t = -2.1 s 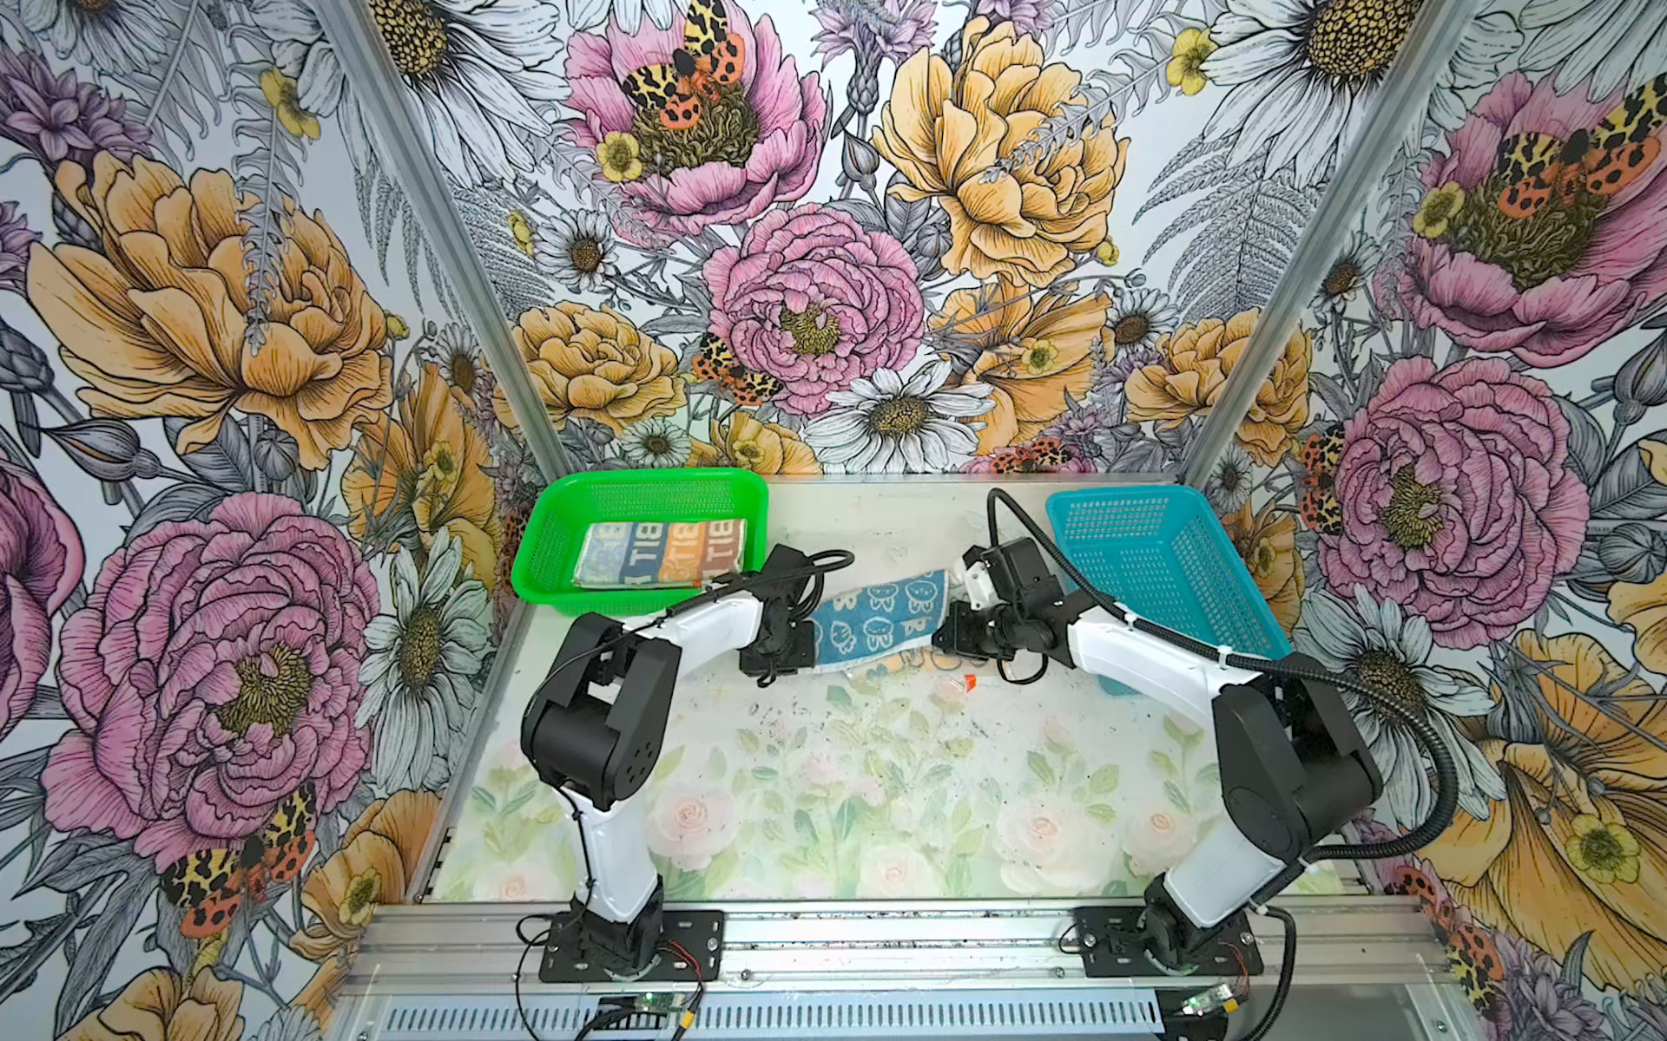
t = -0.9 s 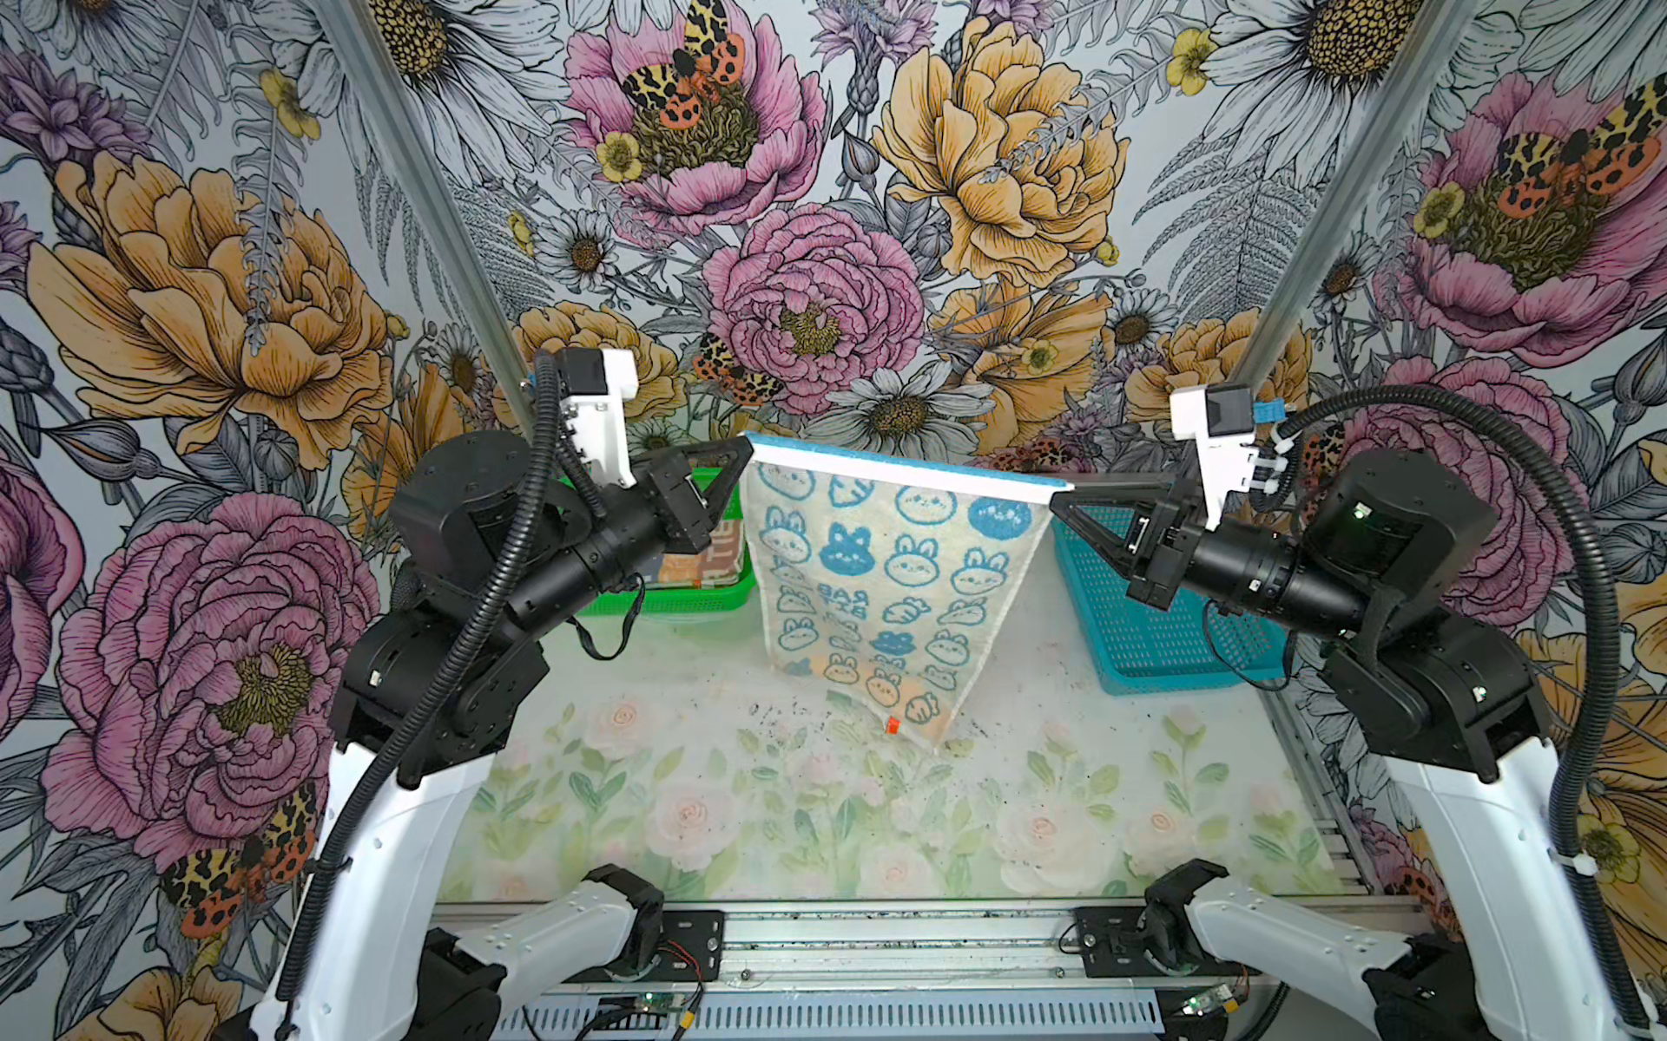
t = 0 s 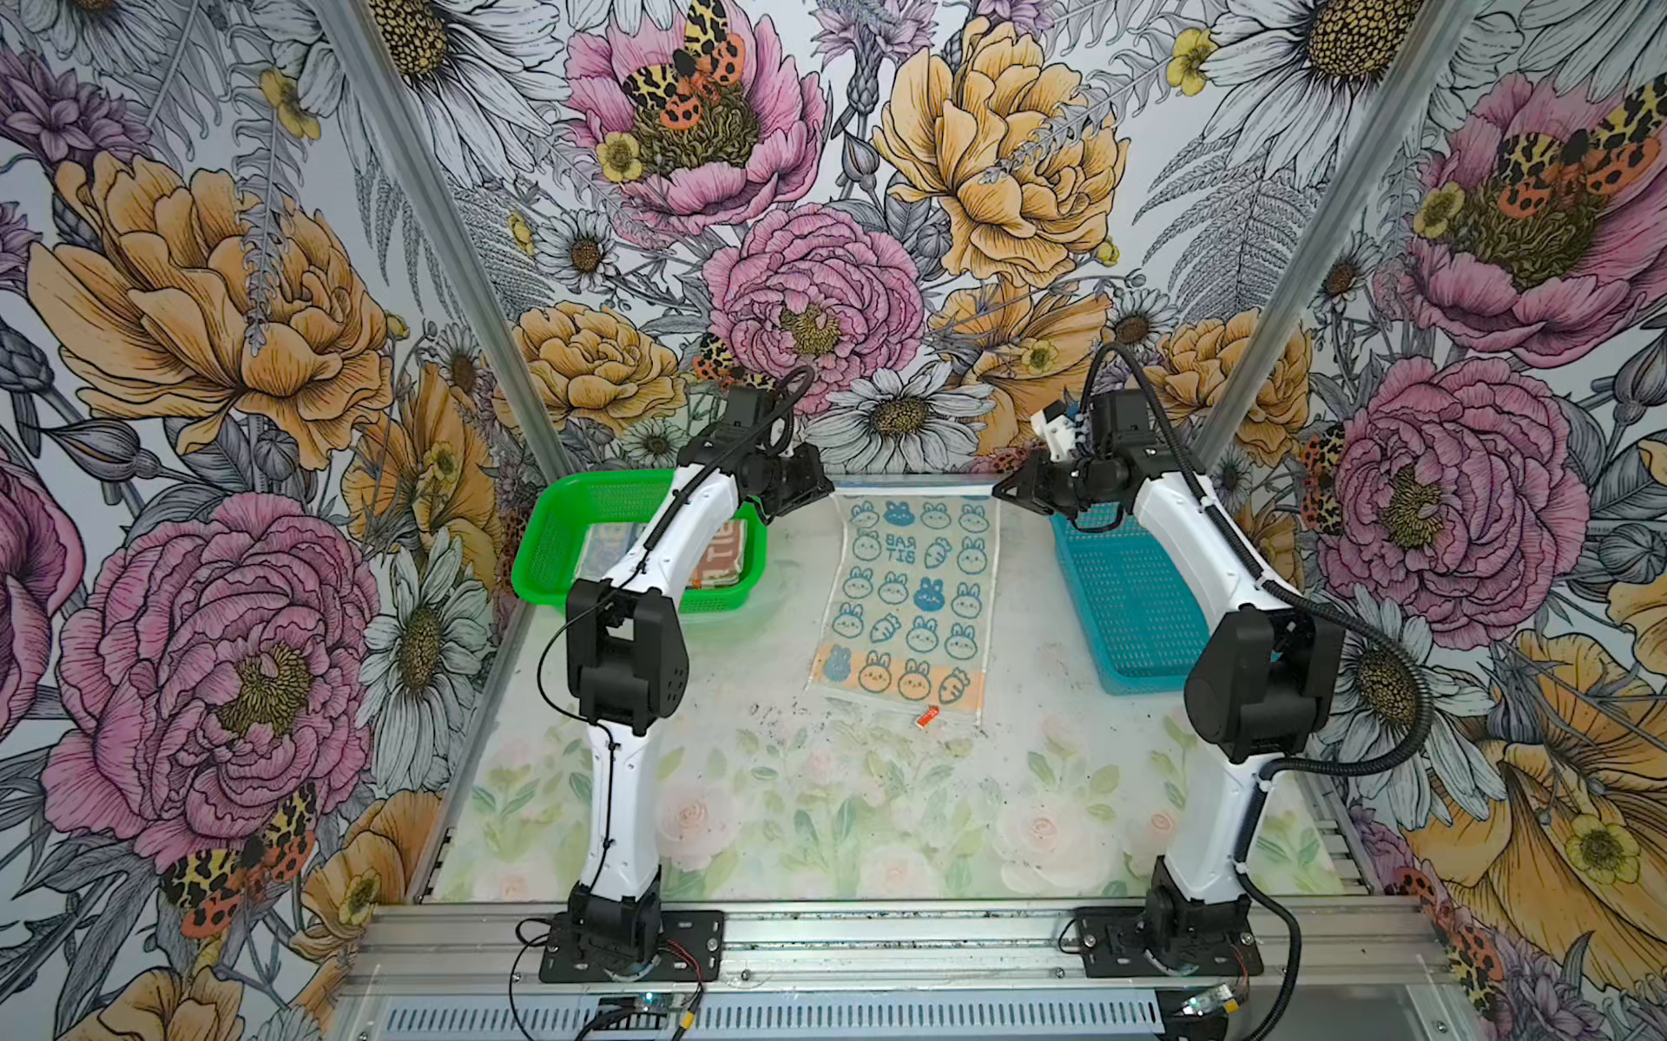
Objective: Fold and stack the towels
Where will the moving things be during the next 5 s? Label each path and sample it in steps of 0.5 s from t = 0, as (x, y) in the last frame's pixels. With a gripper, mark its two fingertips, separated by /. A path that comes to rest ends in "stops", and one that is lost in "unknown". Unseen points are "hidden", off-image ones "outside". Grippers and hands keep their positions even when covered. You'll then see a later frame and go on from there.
blue and cream rabbit-print towel: (909, 601) (904, 630) (904, 638) (902, 648) stops
left gripper: (833, 492)/(833, 487) (823, 625)/(823, 619) (818, 627)/(818, 622) (818, 688)/(818, 683) (814, 695)/(830, 679) (821, 665)/(853, 640) (865, 568)/(900, 547) (854, 583)/(892, 562) (839, 590)/(880, 569) (829, 588)/(870, 569) (839, 573)/(878, 557)
right gripper: (992, 494)/(992, 489) (985, 645)/(985, 640) (987, 645)/(987, 640) (981, 713)/(981, 707) (982, 723)/(966, 710) (986, 694)/(954, 673) (989, 586)/(955, 565) (975, 590)/(936, 567) (961, 576)/(924, 551) (961, 575)/(927, 554) (969, 583)/(943, 575)

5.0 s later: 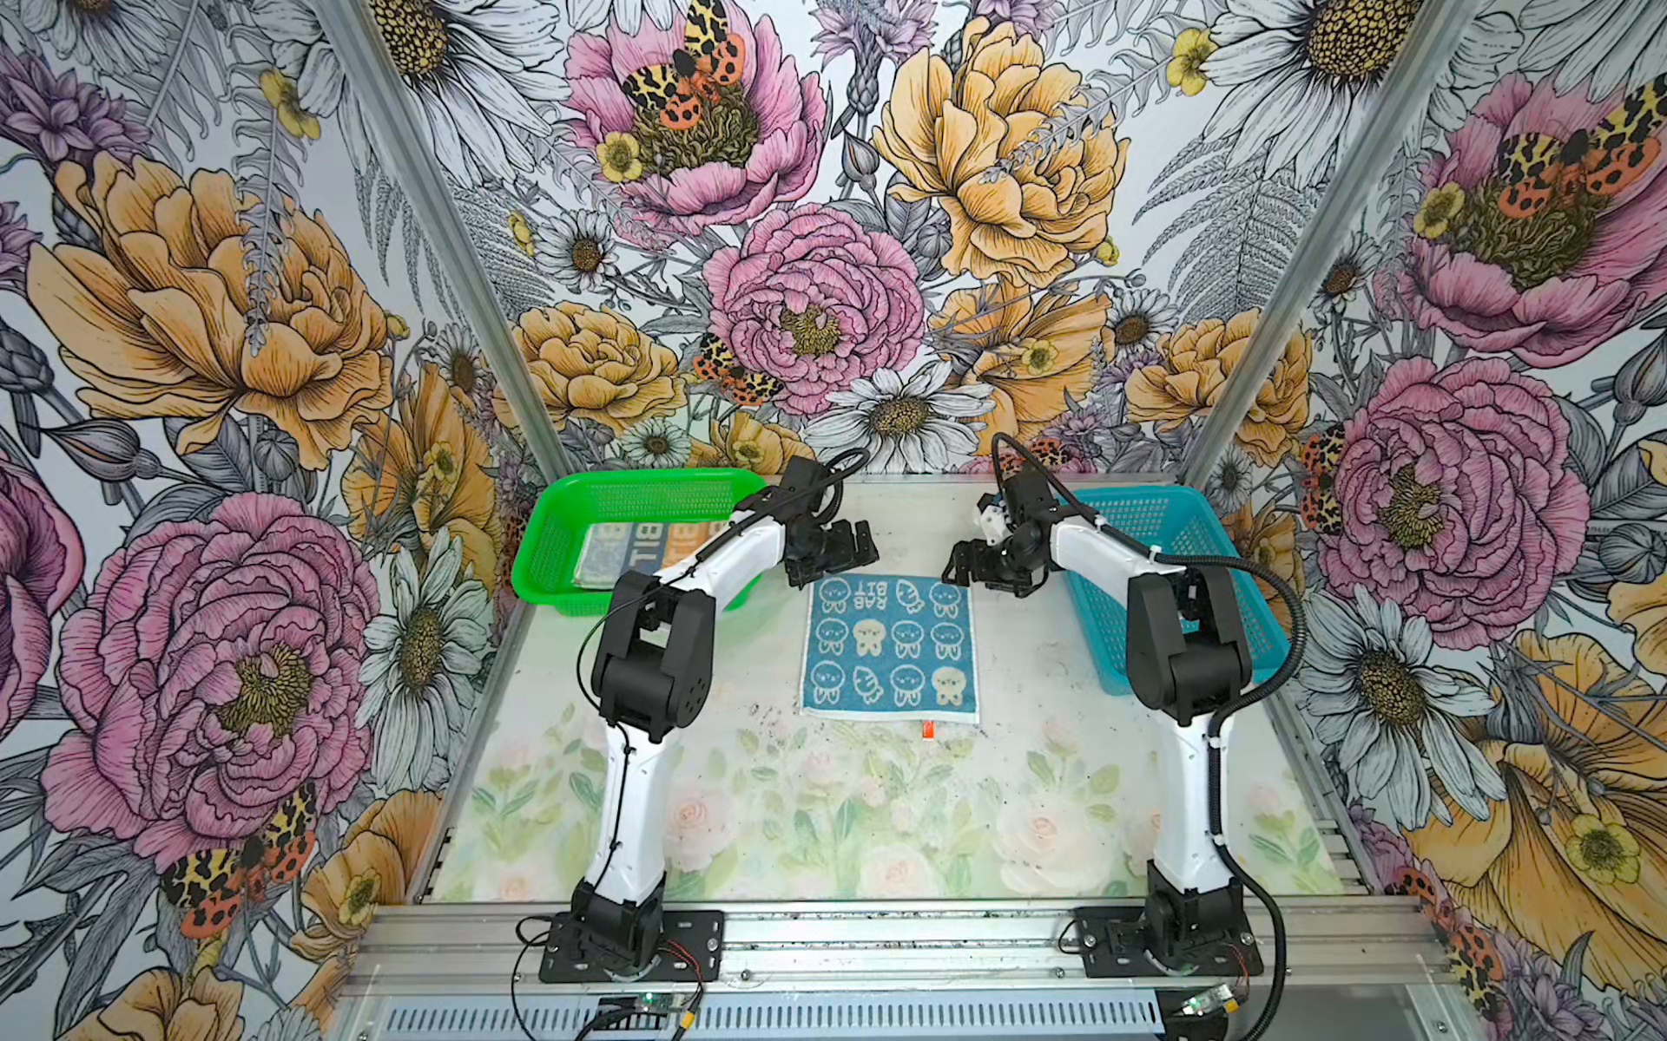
blue and cream rabbit-print towel: (891, 648) (891, 648) (891, 648) (910, 633) (916, 628) (917, 627) (917, 627) (917, 627) (916, 626) (915, 626) (917, 642)
left gripper: (839, 573)/(878, 557) (841, 577)/(880, 563) (841, 586)/(880, 571) (852, 572)/(887, 558) (854, 565)/(880, 558) (852, 561)/(869, 555) (852, 559)/(865, 554) (852, 558)/(862, 554) (851, 555)/(858, 553) (845, 556)/(851, 554) (841, 590)/(846, 587)
right gripper: (969, 583)/(943, 575) (967, 589)/(952, 582) (964, 591)/(955, 585) (978, 578)/(973, 573) (984, 575)/(979, 570) (980, 575)/(973, 570) (982, 574)/(975, 569) (985, 573)/(979, 568) (988, 572)/(983, 567) (993, 578)/(989, 573) (998, 613)/(996, 608)

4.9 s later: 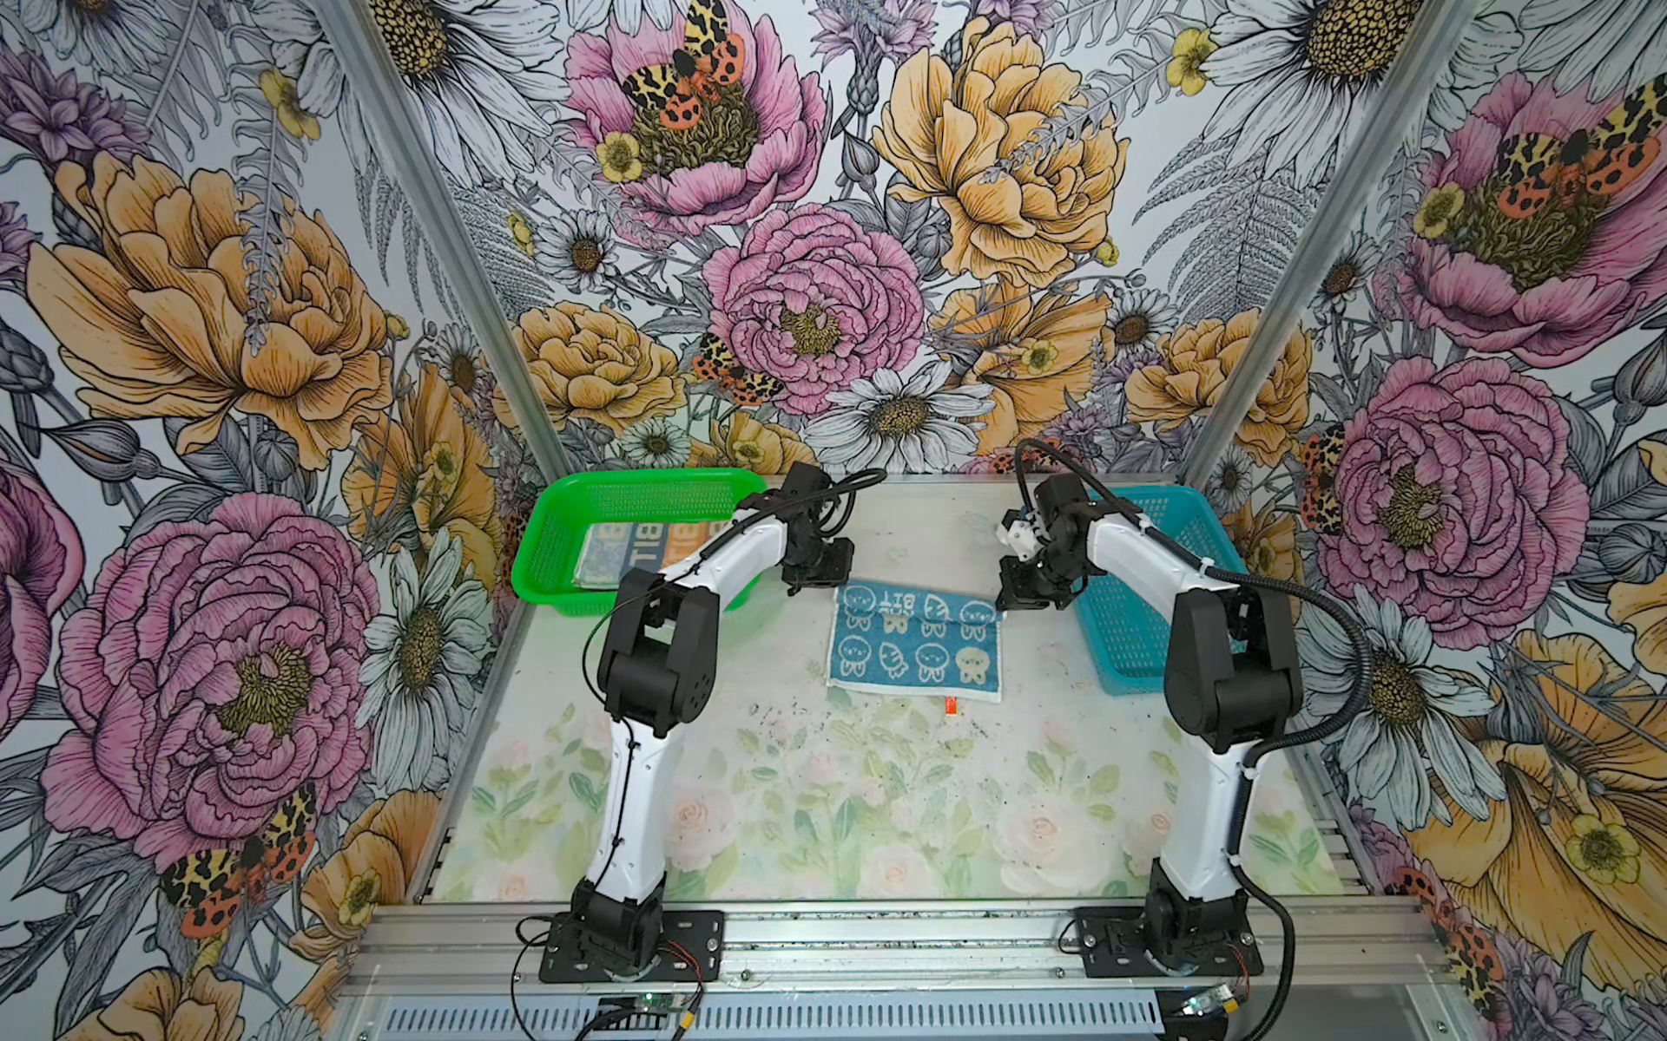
left gripper: (841, 586)/(847, 583) (839, 608)/(844, 605) (837, 631)/(842, 628) (836, 645)/(843, 643) (839, 657)/(851, 653) (854, 663)/(886, 650) (849, 678)/(889, 662) (833, 699)/(857, 689) (829, 705)/(842, 701) stops
right gripper: (998, 609)/(995, 604) (1001, 631)/(999, 626) (1005, 654)/(1002, 649) (1005, 673)/(1003, 668) (1004, 688)/(998, 682) (997, 694)/(973, 682) (999, 708)/(969, 696) (1001, 715)/(984, 707) stops

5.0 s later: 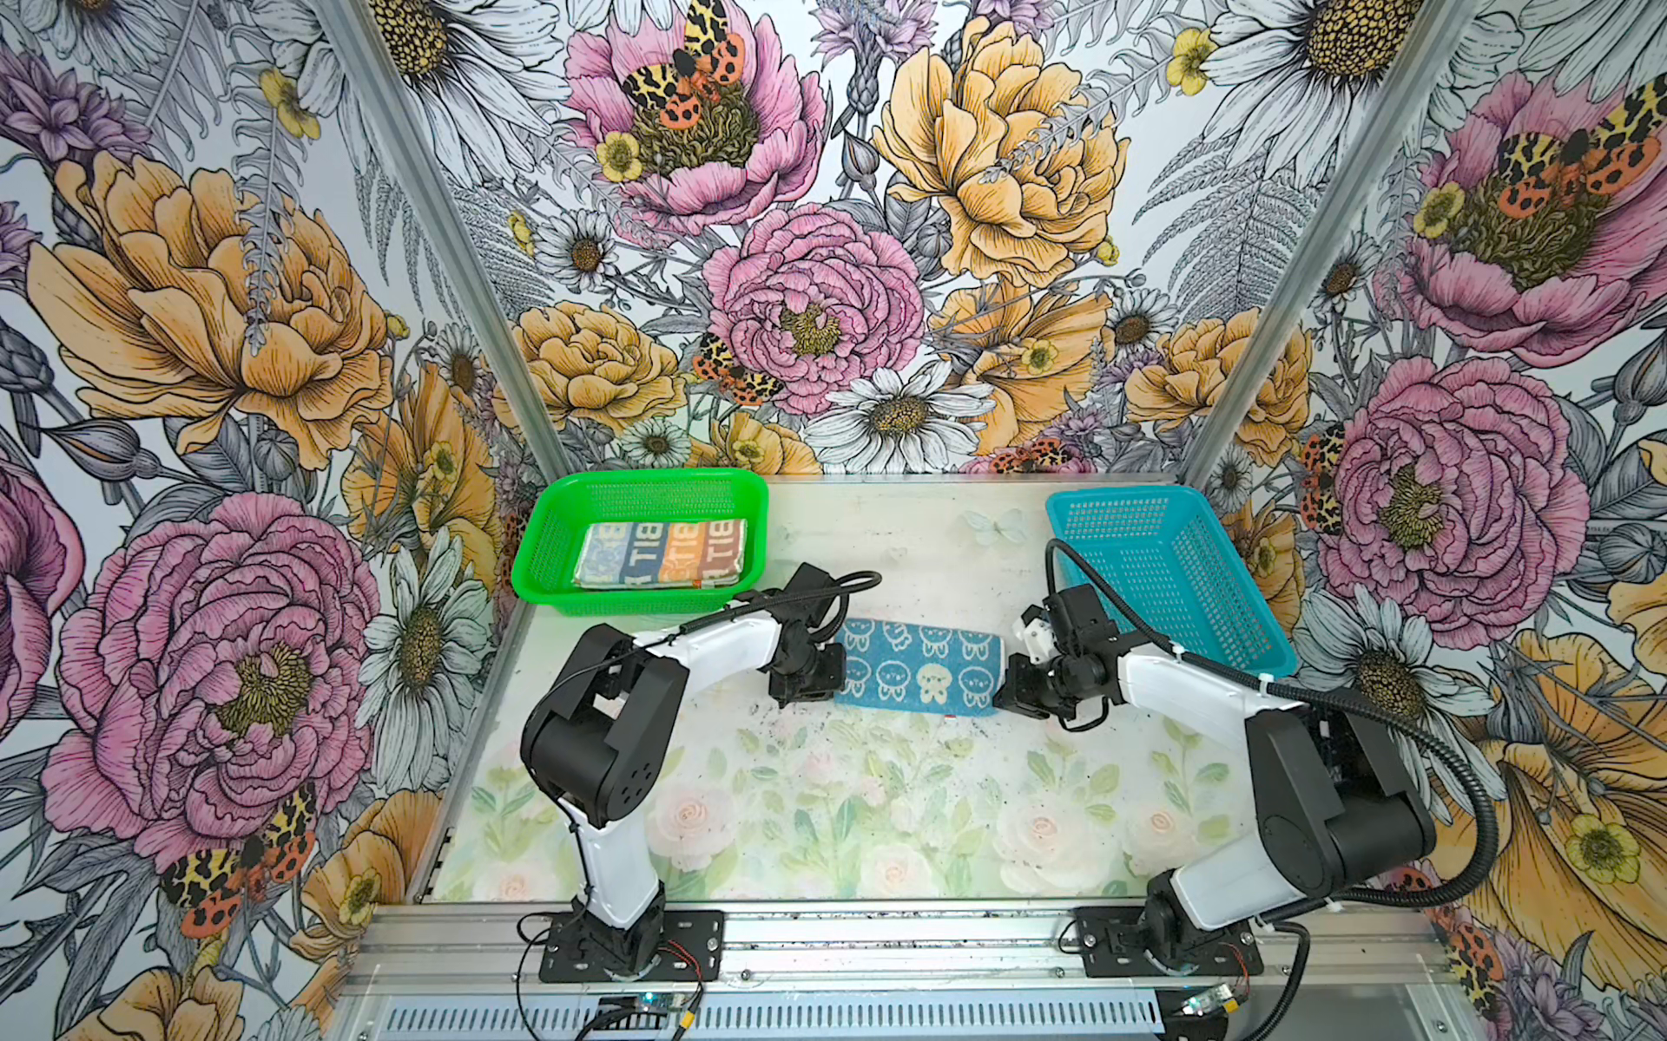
blue and cream rabbit-print towel: (917, 669) (915, 643) (914, 631) (914, 636) (915, 645) (917, 654) stops
left gripper: (833, 697)/(844, 692) (842, 591)/(848, 586) (840, 568)/(845, 563) (835, 599)/(840, 595) (832, 634)/(838, 632) (831, 670)/(836, 667) (831, 675)/(836, 672) (835, 657)/(856, 647) (850, 635)/(890, 616) (866, 648)/(909, 627) (854, 650)/(889, 632)
right gripper: (998, 708)/(992, 703) (995, 615)/(992, 609) (997, 581)/(994, 576) (998, 594)/(995, 589) (1000, 633)/(997, 628) (1002, 676)/(1000, 671) (1005, 682)/(1002, 677) (1005, 679)/(987, 666) (1001, 663)/(964, 641) (988, 641)/(945, 619) (989, 644)/(949, 623)

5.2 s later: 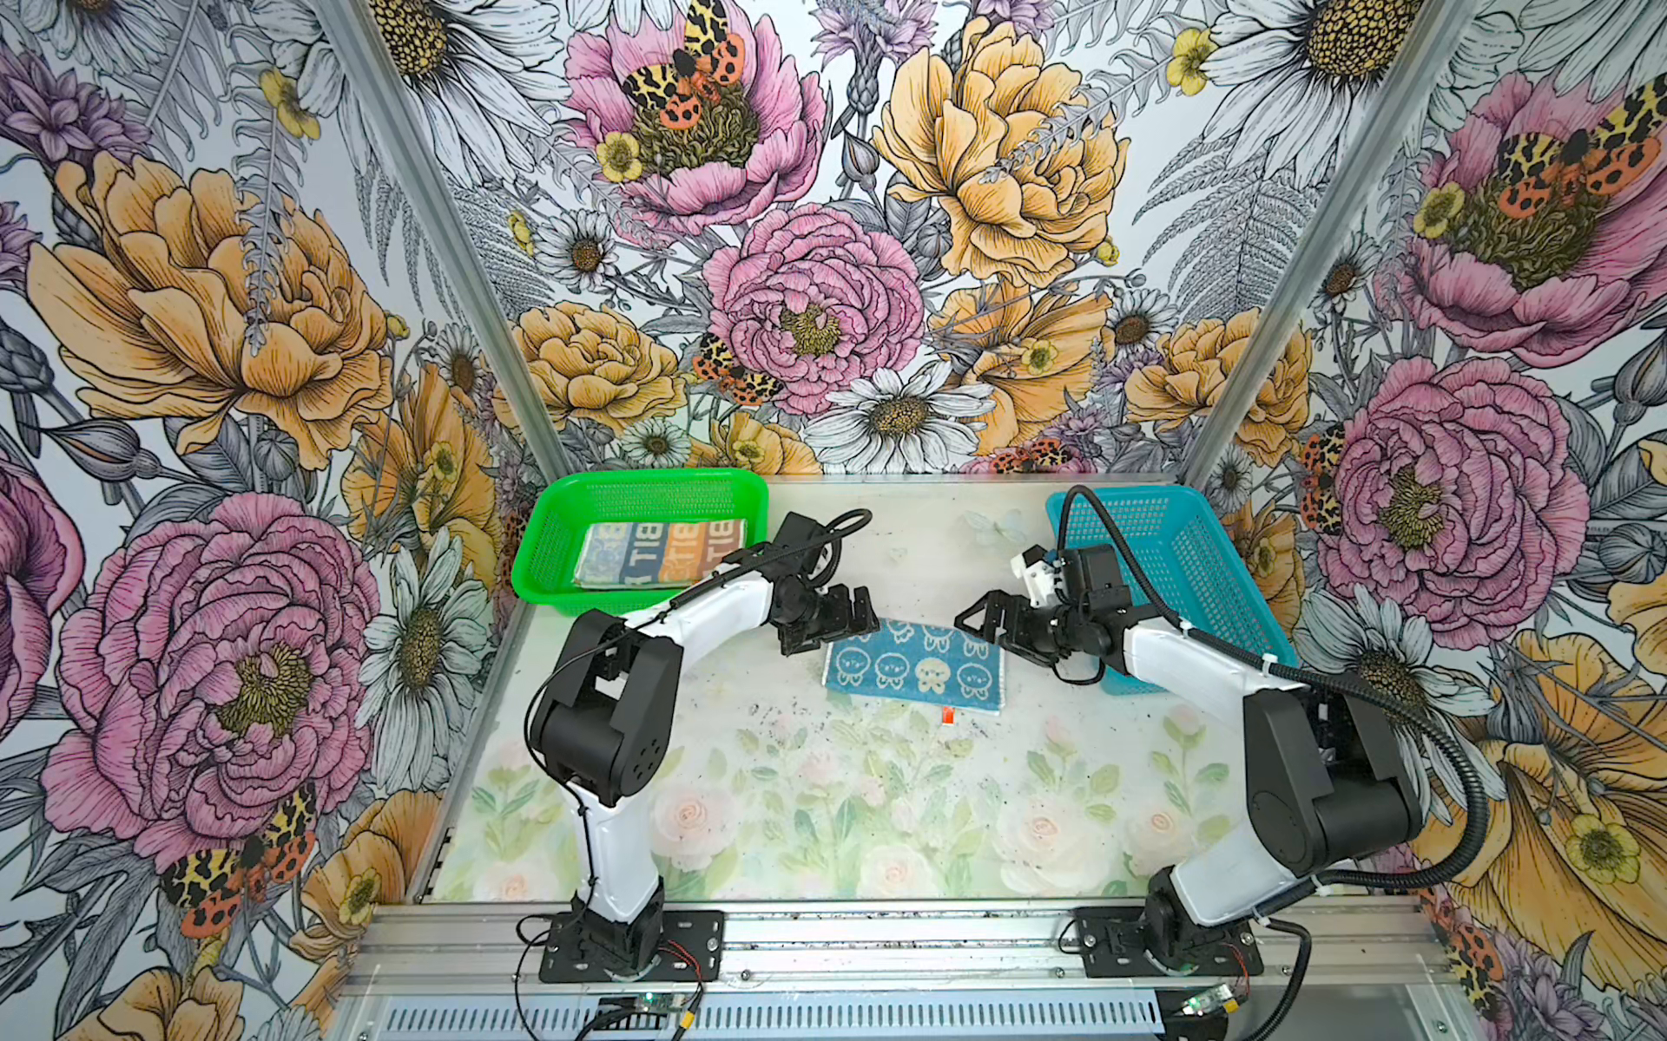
blue and cream rabbit-print towel: (914, 664) (914, 664) (915, 664) (914, 665) (888, 661) (815, 599) (750, 534) (729, 528) (711, 535) (698, 539) (693, 541)
left gripper: (849, 640)/(880, 625) (848, 650)/(874, 643) (855, 650)/(875, 645) (854, 654)/(861, 651) (836, 630)/(844, 627) (784, 565)/(792, 562) (724, 520)/(732, 518) (688, 520)/(695, 518) (673, 524)/(681, 521) (661, 526)/(669, 524) (654, 528)/(662, 526)
right gripper: (992, 643)/(953, 622) (1000, 680)/(964, 663) (998, 685)/(962, 669) (988, 686)/(952, 670) (979, 679)/(943, 661) (943, 627)/(904, 606) (880, 596)/(841, 567) (849, 583)/(813, 560) stops

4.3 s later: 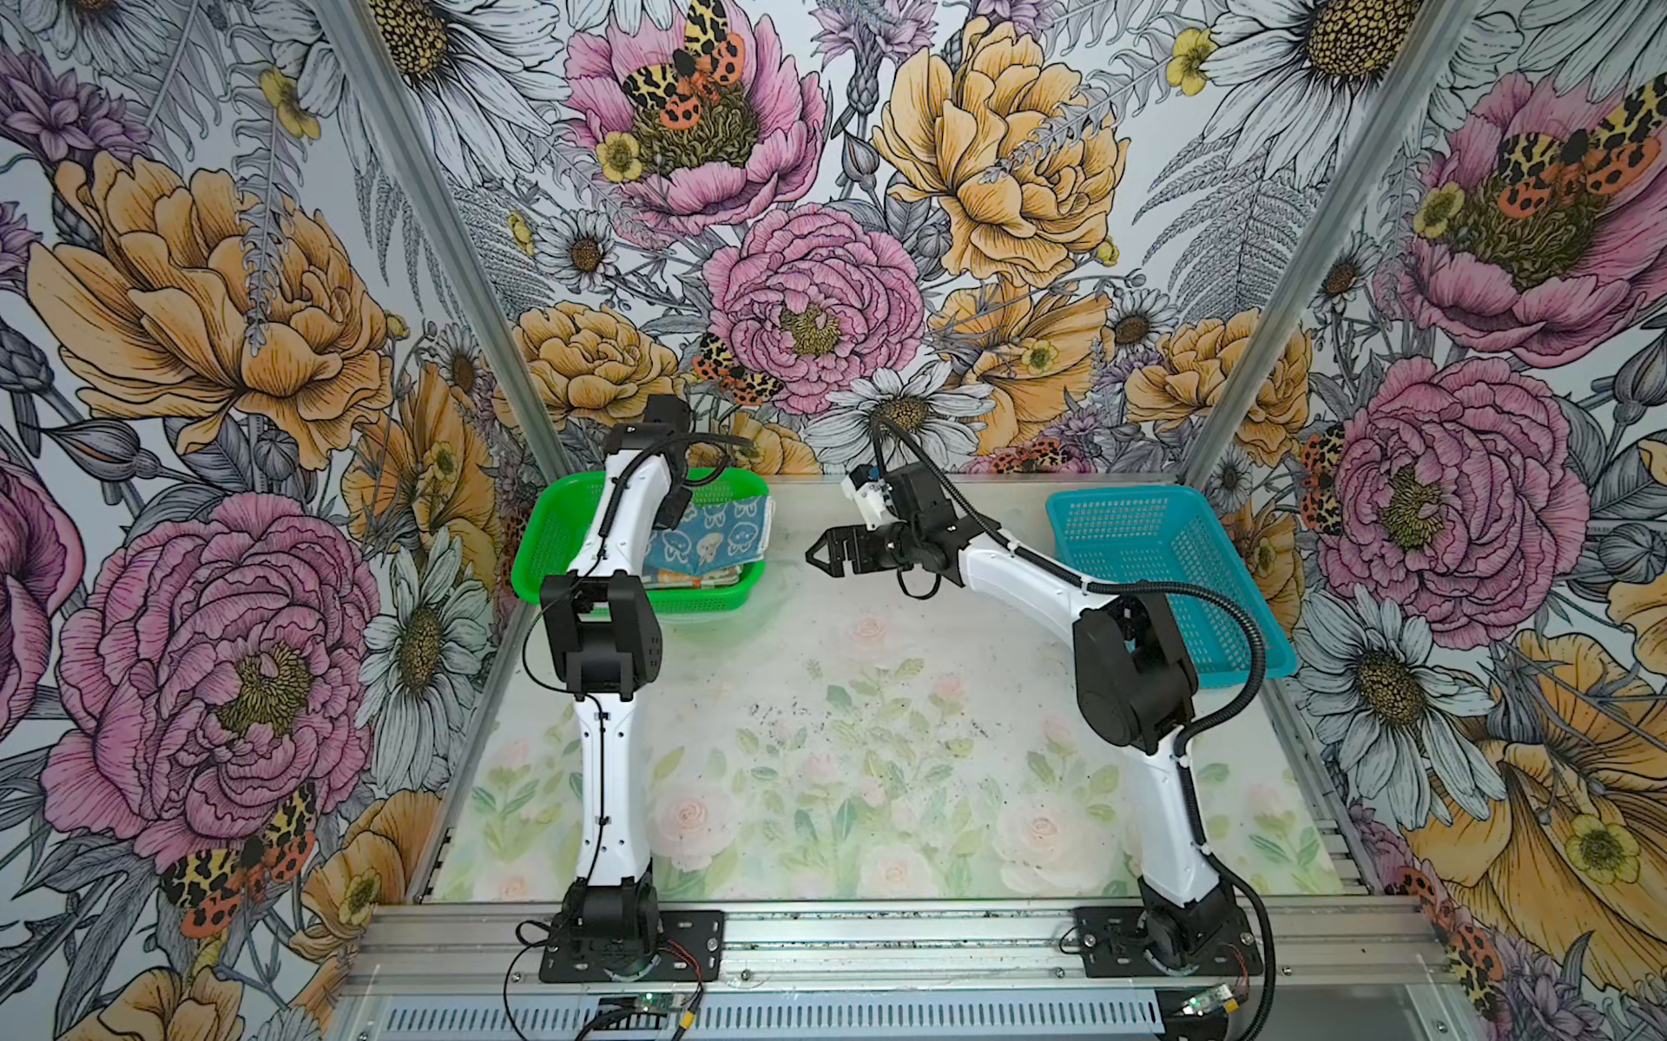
blue and cream rabbit-print towel: (701, 539) (695, 541) (689, 542) (684, 544) (681, 544) (677, 544) stops
teal plastic basket: (1167, 586) (1167, 586) (1167, 586) (1167, 586) (1167, 586) (1167, 586) (1167, 586) (1162, 588) (1149, 594) (1061, 589) (974, 582)
left gripper: (664, 526)/(672, 523) (657, 528)/(665, 525) (649, 529)/(657, 527) (643, 531)/(651, 529) (641, 533)/(649, 531) (638, 520)/(659, 515) (697, 496)/(723, 489) (818, 497)/(838, 484) (888, 557)/(913, 523) (869, 600)/(891, 554) (810, 619)/(826, 569)
right gripper: (839, 578)/(805, 557) (839, 578)/(805, 557) (839, 578)/(805, 557) (839, 578)/(805, 557) (839, 578)/(805, 557) (842, 579)/(806, 558) (901, 566)/(877, 543) (1001, 564)/(995, 543) (1036, 615)/(1027, 605) (973, 638)/(962, 631) (892, 633)/(883, 620)

